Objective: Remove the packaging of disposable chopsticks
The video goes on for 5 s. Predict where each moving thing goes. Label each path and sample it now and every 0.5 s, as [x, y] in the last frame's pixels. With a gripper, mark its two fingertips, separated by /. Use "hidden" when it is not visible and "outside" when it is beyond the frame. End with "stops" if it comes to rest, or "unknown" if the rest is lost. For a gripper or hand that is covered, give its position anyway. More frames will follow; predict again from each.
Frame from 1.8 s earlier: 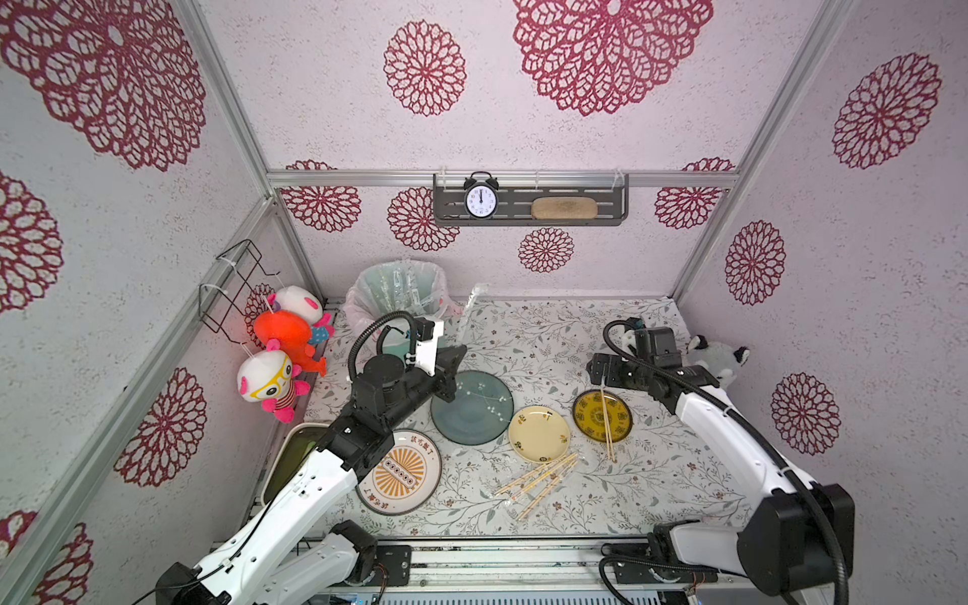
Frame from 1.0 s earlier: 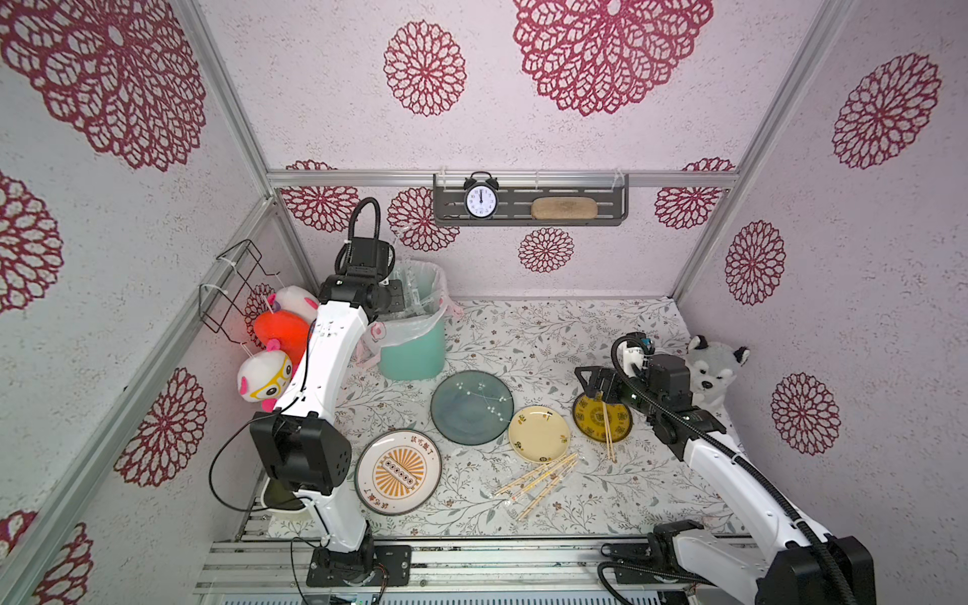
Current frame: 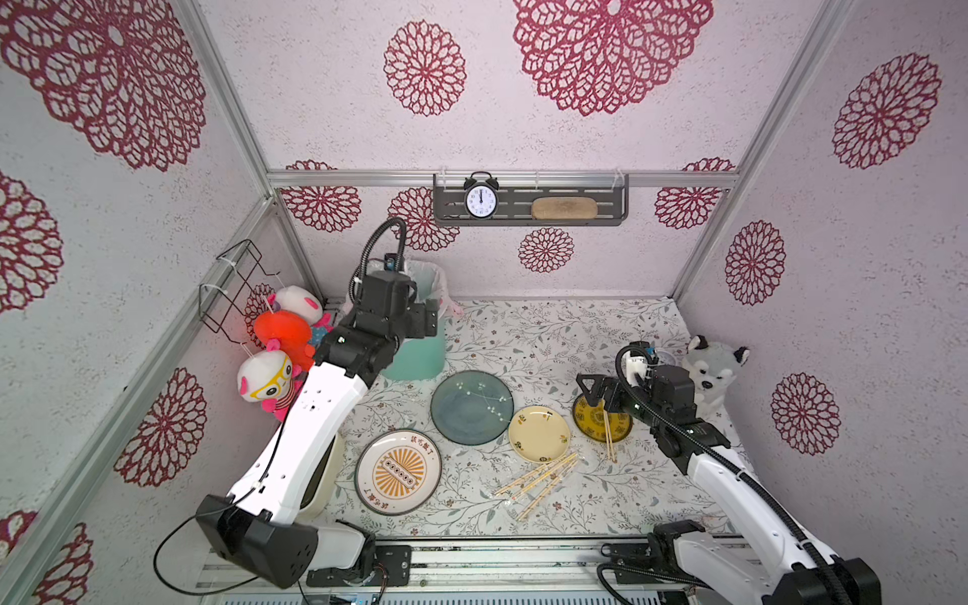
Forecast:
clear plastic wrapper: [546, 490] [546, 490] [549, 492] [557, 498] [564, 503] [570, 507] [575, 507] [582, 496] [581, 492] [573, 476] [555, 449]
pair of wooden chopsticks: [546, 490] [546, 490] [549, 492] [557, 498] [564, 503] [570, 507] [575, 507] [582, 496] [581, 492] [573, 476] [556, 451]
robot's left gripper: [382, 304]/[427, 305] [461, 385]/[495, 402] [486, 427]/[513, 445] [493, 432]/[519, 450] [485, 433]/[511, 452] [486, 434]/[512, 452] [486, 435]/[512, 454] [484, 436]/[510, 455] [485, 434]/[511, 453] [486, 425]/[514, 442] [483, 375]/[511, 398]
robot's right gripper: [578, 377]/[606, 379] [547, 430]/[581, 424] [549, 482]/[578, 476] [545, 490]/[571, 487] [556, 490]/[576, 489] [566, 481]/[586, 481] [572, 480]/[583, 481] [576, 470]/[582, 471] [580, 469]/[582, 470] [577, 455]/[578, 455] [537, 410]/[538, 410]

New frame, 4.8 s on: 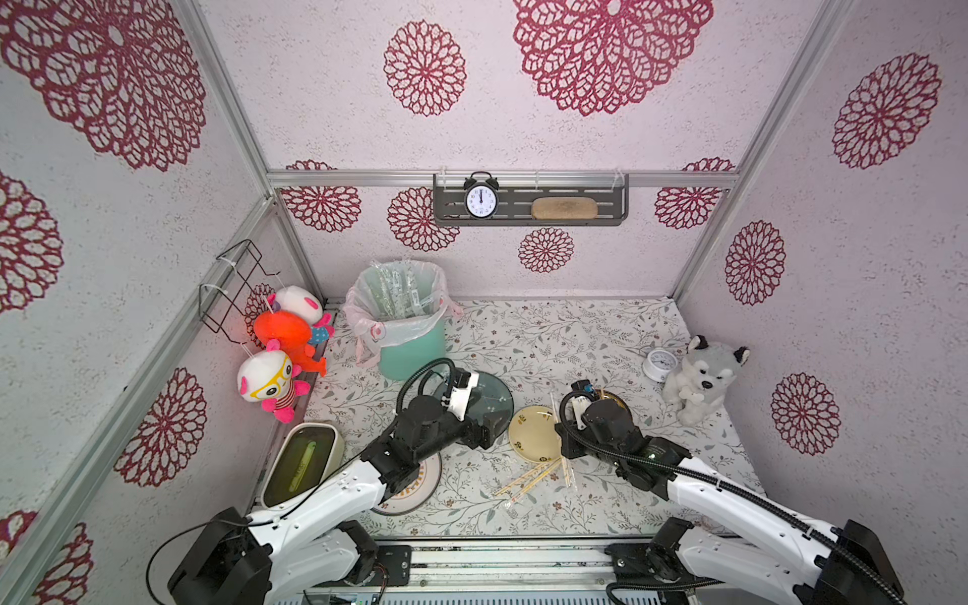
clear plastic wrapper: [566, 458] [538, 434] [511, 410] [498, 399] [493, 396] [493, 398] [494, 397] [497, 397] [501, 400] [503, 402] [506, 409]
pair of wooden chopsticks: [566, 458] [540, 439] [515, 420] [502, 409] [495, 405] [495, 407] [495, 404] [498, 402] [502, 404] [504, 407] [507, 413]
robot's left gripper: [483, 398]/[510, 416] [481, 360]/[504, 383] [505, 375]/[508, 381] [503, 378]/[503, 379] [499, 377]/[499, 379] [498, 378]/[499, 379] [498, 375]/[499, 376] [496, 374]/[501, 383] [501, 373]/[506, 385] [509, 380]/[510, 383] [513, 393]/[514, 395]
robot's right gripper: [557, 428]/[558, 428] [517, 405]/[517, 404] [503, 402]/[504, 401] [495, 417]/[504, 390] [503, 433]/[509, 414] [500, 434]/[503, 422] [498, 431]/[498, 430] [502, 434]/[502, 433] [504, 437]/[504, 436] [505, 439]/[506, 438] [508, 446]/[508, 444]

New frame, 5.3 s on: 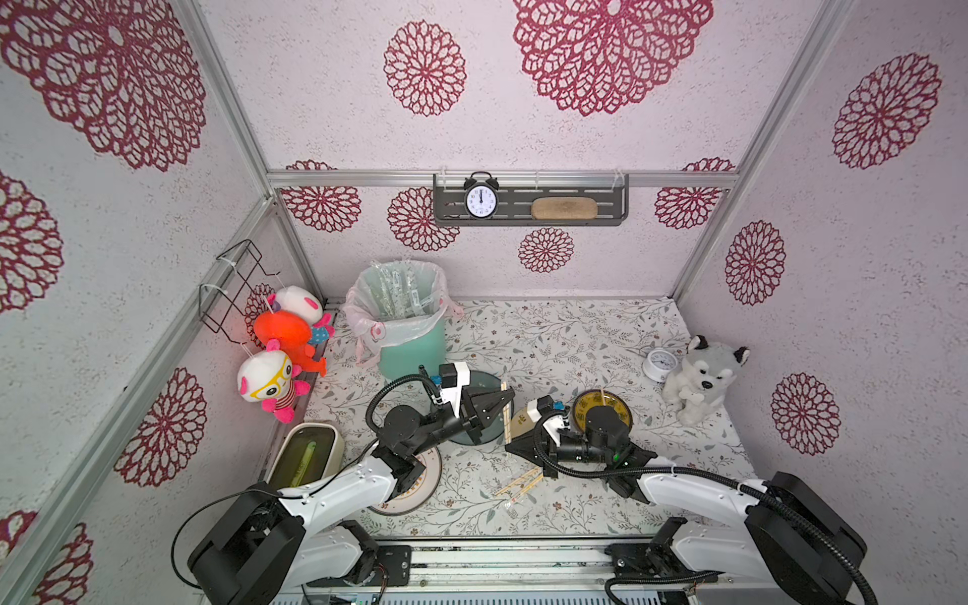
pair of wooden chopsticks: [507, 414] [502, 414] [506, 418] [506, 402] [509, 400] [520, 403] [523, 404] [520, 407] [508, 401] [502, 403] [503, 408]
robot's left gripper: [514, 394]/[515, 396] [507, 400]/[508, 402] [514, 407]/[515, 410] [512, 403]/[513, 406] [515, 418]/[516, 421] [522, 421]/[528, 444] [523, 394]/[530, 416] [524, 415]/[525, 420] [518, 421]/[519, 424] [508, 423]/[509, 426] [507, 428]/[507, 430]
robot's right gripper: [505, 445]/[506, 444] [507, 447]/[507, 446] [508, 450]/[508, 449] [503, 441]/[503, 439] [502, 428]/[503, 427] [508, 432]/[508, 431] [509, 432]/[509, 431] [508, 433]/[508, 431] [504, 441]/[506, 432] [512, 425]/[525, 384] [495, 410]/[499, 392]

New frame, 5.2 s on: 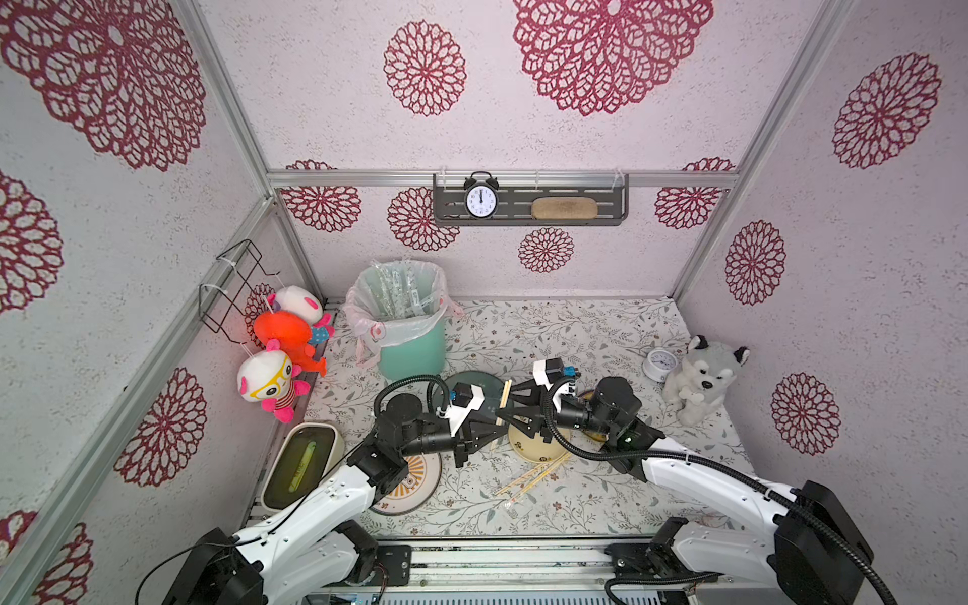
clear plastic wrapper: [502, 411] [502, 411] [504, 412] [511, 414] [518, 414] [512, 415] [494, 398] [476, 361] [472, 364] [470, 372] [469, 375]
pair of wooden chopsticks: [504, 408] [502, 408] [505, 407] [518, 402] [532, 390] [563, 360] [581, 341] [561, 362] [554, 409] [553, 436] [551, 439]
robot's left gripper: [506, 429]/[507, 431] [506, 429]/[507, 431] [506, 429]/[507, 434] [507, 430]/[510, 441] [513, 432]/[513, 433] [505, 445]/[505, 446] [488, 437]/[488, 438] [474, 392]/[475, 393] [469, 401]/[470, 401] stops
robot's right gripper: [496, 411]/[499, 392] [499, 406]/[499, 403] [500, 407]/[500, 405] [517, 395]/[517, 393] [533, 381]/[534, 379] [569, 347]/[570, 346] [598, 322]/[599, 320] [557, 343]/[559, 343] [544, 401]/[545, 401] [537, 412]/[539, 412] [535, 415]/[537, 414]

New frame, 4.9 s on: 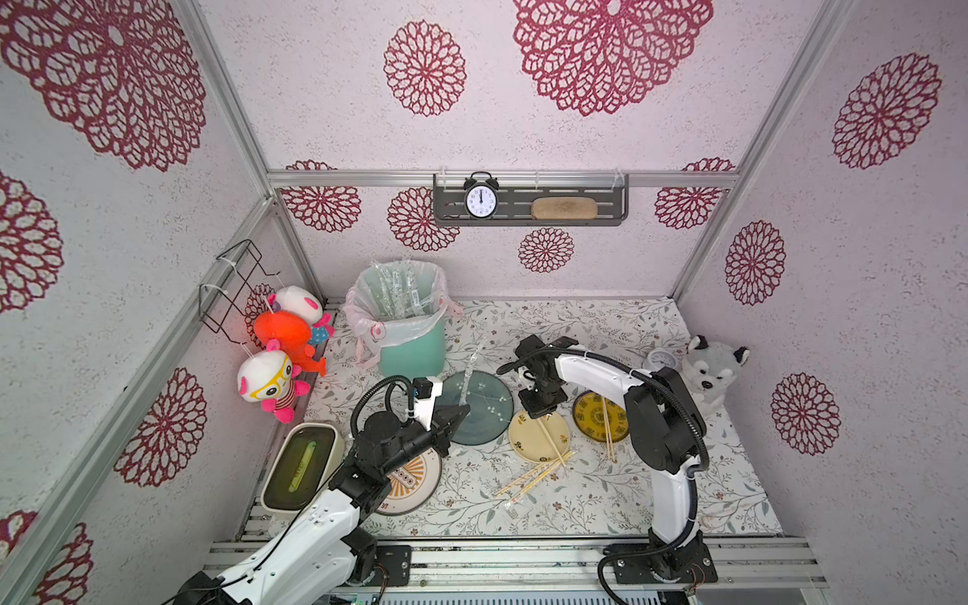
clear plastic wrapper: [469, 375] [469, 375] [469, 375] [455, 341] [436, 297] [414, 259] [411, 281] [413, 291] stops
robot's left gripper: [469, 408]/[470, 409] [470, 407]/[471, 408] [470, 407]/[471, 407] [464, 403]/[465, 404] [434, 339]/[435, 340] [396, 303]/[397, 302] [387, 303]/[389, 303] [370, 304]/[402, 299] [377, 304]/[397, 302] [383, 293]/[401, 291] [404, 323]/[447, 325]
robot's right gripper: [535, 415]/[537, 414] [535, 418]/[538, 417] [534, 420]/[539, 417] [531, 415]/[546, 409] [525, 388]/[558, 375] [526, 389]/[558, 375] [532, 392]/[564, 378] [532, 392]/[564, 378] [532, 392]/[563, 378] [530, 393]/[561, 379] [538, 398]/[569, 384]

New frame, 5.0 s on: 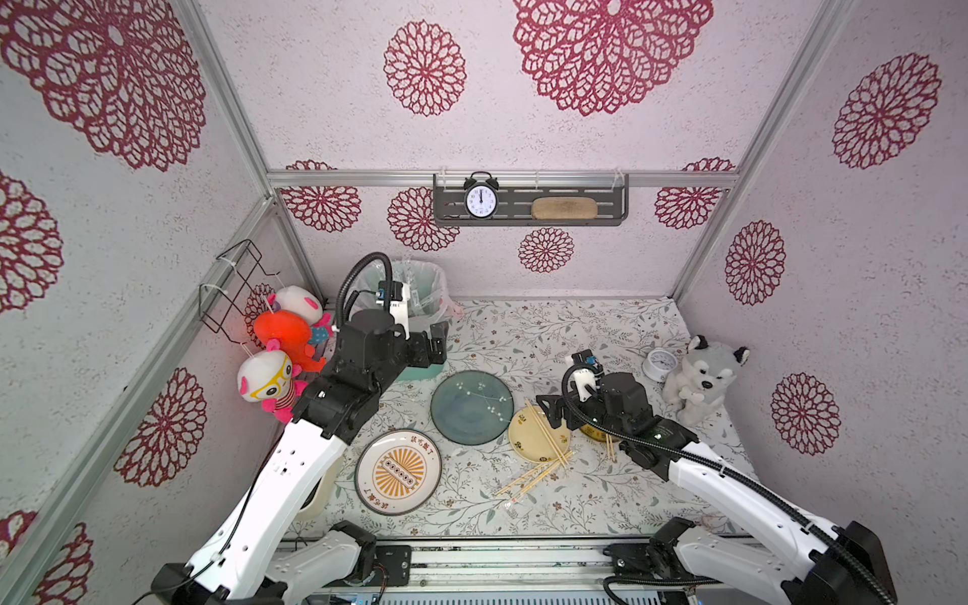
wrapped pair of chopsticks: [541, 476] [541, 476] [541, 476] [541, 476] [541, 476] [546, 479] [553, 487] [556, 489] [562, 489] [569, 489] [577, 490]
robot's left gripper: [404, 323]/[448, 325] [471, 407]/[495, 417] [495, 458]/[502, 462] [522, 481]/[523, 482] [525, 482]/[526, 482] [533, 492]/[534, 493] [550, 497]/[552, 499] [500, 458]/[530, 480] [483, 448]/[516, 469] stops
robot's right gripper: [538, 398]/[569, 384] [541, 441]/[575, 432] [542, 489]/[576, 481] [542, 491]/[575, 485] [539, 490]/[571, 484] [544, 488]/[574, 483] [563, 487]/[593, 486] [552, 492]/[581, 490] [549, 489]/[570, 488] [557, 489]/[574, 489] [578, 482]/[588, 483]

